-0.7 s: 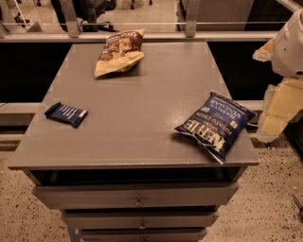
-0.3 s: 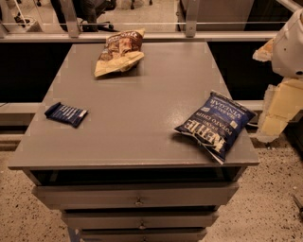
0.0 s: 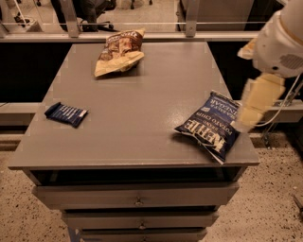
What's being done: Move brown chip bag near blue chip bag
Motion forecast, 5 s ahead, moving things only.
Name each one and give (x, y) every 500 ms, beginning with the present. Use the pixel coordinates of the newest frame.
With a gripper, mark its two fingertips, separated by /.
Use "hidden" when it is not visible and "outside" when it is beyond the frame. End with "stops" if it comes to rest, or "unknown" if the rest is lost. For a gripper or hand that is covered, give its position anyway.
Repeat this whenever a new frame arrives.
brown chip bag: (120, 53) (120, 53) (120, 53) (120, 53) (120, 53) (120, 53) (120, 54) (120, 54) (118, 54) (118, 52) (121, 46)
robot gripper: (240, 128)/(240, 54) (191, 100)/(203, 40) (170, 89)/(189, 35) (156, 84)/(177, 34) (129, 72)/(152, 30) (111, 65)/(134, 29) (106, 63)/(128, 32) (101, 62)/(121, 35) (104, 58)/(118, 39) (110, 52)/(117, 40) (116, 42)/(119, 35)

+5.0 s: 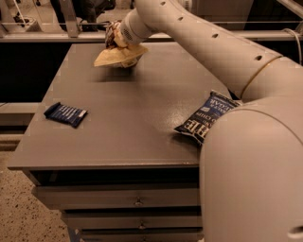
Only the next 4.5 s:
brown chip bag: (121, 46) (134, 50) (147, 54) (171, 66) (182, 73) (186, 77) (185, 81) stops
robot gripper: (116, 42)/(119, 35) (129, 46)/(132, 38) (142, 49)/(146, 41) (166, 62)/(171, 52) (178, 71)/(183, 61) (183, 77)/(188, 68) (179, 83)/(194, 66) (180, 89)/(205, 58) (199, 84)/(232, 46) (218, 77)/(255, 36)

